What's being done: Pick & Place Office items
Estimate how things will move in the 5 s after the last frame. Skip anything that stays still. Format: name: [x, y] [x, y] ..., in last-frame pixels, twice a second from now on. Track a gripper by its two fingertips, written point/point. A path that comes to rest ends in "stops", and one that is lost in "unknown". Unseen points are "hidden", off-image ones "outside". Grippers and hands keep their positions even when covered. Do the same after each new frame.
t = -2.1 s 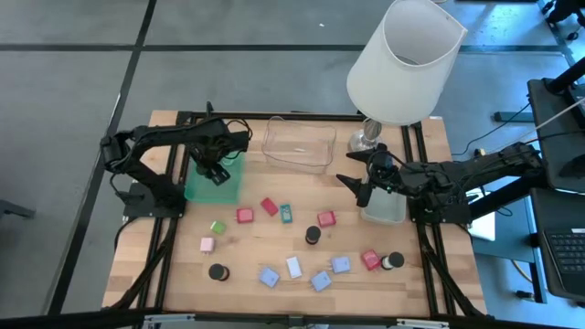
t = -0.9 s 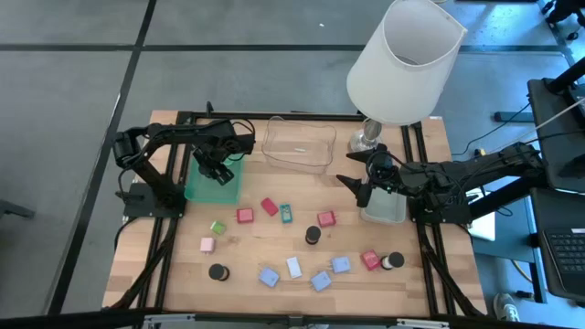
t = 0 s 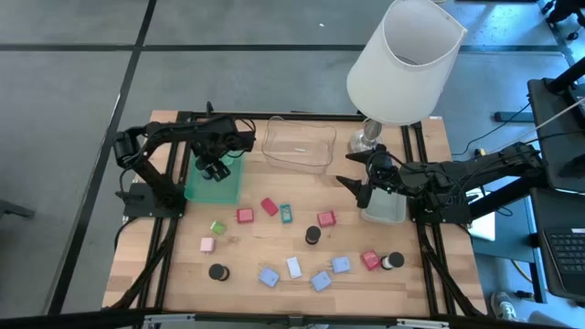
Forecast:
robot's left gripper: [196, 157]/[204, 169] [209, 154]/[217, 167] [230, 189]/[236, 203] [229, 249]/[227, 267] [223, 262]/[220, 280] [223, 258]/[220, 281] [222, 258]/[218, 284] [219, 261]/[218, 283] [223, 261]/[223, 275] [235, 224]/[238, 238] [230, 183]/[234, 196]

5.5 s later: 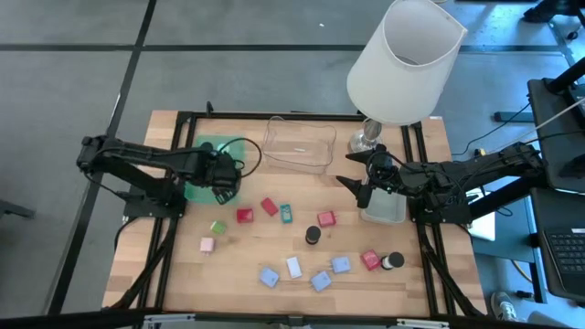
robot's left gripper: [215, 170]/[223, 180] [221, 167]/[229, 176] [220, 163]/[229, 171] [219, 161]/[228, 168] [219, 162]/[229, 170] [218, 162]/[231, 172] [219, 154]/[231, 162] [247, 142]/[255, 154] [260, 160]/[266, 174] [260, 163]/[266, 177] [260, 169]/[266, 184]
robot's right gripper: [337, 176]/[346, 156] [337, 176]/[346, 156] [337, 176]/[346, 156] [337, 176]/[346, 156] [337, 176]/[346, 156] [337, 177]/[346, 156] [337, 176]/[346, 156] [337, 176]/[346, 156] [337, 176]/[346, 156] [336, 184]/[342, 165] [324, 202]/[328, 182]

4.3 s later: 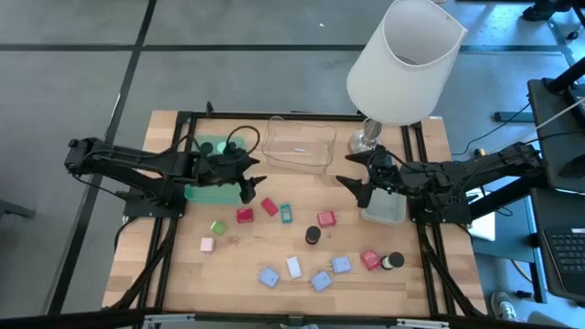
red plug adapter: [326, 219] [326, 219] [326, 219] [326, 219] [326, 219] [325, 219] [326, 218] [337, 211] [359, 198] [380, 186] [379, 189]
robot's right gripper: [336, 177]/[345, 158] [328, 197]/[332, 177] [327, 217]/[328, 193] [325, 223]/[324, 200] [328, 226]/[326, 204] [328, 228]/[326, 206] [327, 223]/[327, 210] [331, 210]/[333, 197] [358, 188]/[367, 181] [381, 192]/[392, 186] [375, 195]/[386, 190]

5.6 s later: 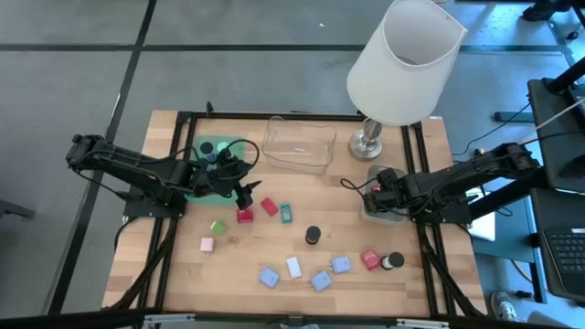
robot's right gripper: [375, 196]/[388, 190] [378, 197]/[393, 188] [335, 232]/[340, 218] [335, 275]/[336, 258] [336, 282]/[331, 263] [336, 275]/[334, 257] [338, 277]/[337, 259] [338, 277]/[338, 261] [338, 276]/[337, 263] [341, 255]/[342, 241] [361, 207]/[365, 194]

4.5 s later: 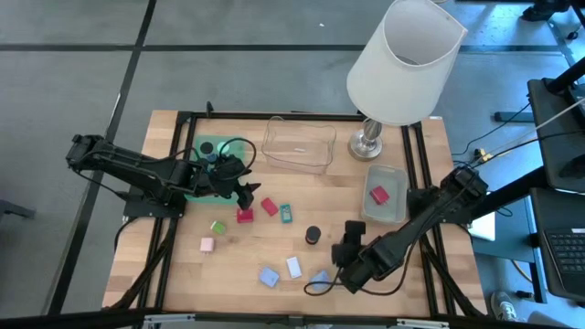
robot's right gripper: [341, 255]/[342, 241] [361, 207]/[365, 194] [377, 192]/[386, 181] [385, 189]/[398, 183] [377, 190]/[389, 185] [376, 191]/[389, 187] [375, 191]/[388, 187] [376, 195]/[392, 187] [352, 207]/[365, 198] [357, 252]/[372, 242] [361, 254]/[376, 245]

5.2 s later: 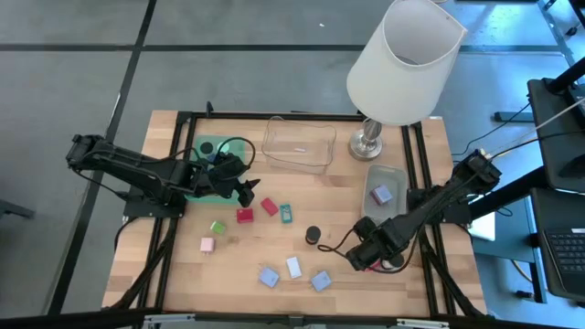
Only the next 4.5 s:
red plug adapter: [370, 260] [370, 260] [370, 260] hidden hidden hidden [370, 213] hidden hidden hidden
robot's right gripper: [361, 255]/[376, 245] [363, 258]/[377, 247] [361, 261]/[375, 250] [362, 263]/[375, 252] [364, 262]/[374, 253] [365, 253]/[374, 244] [367, 217]/[378, 209] [375, 202]/[386, 193] [376, 210]/[385, 201] [375, 211]/[383, 201]

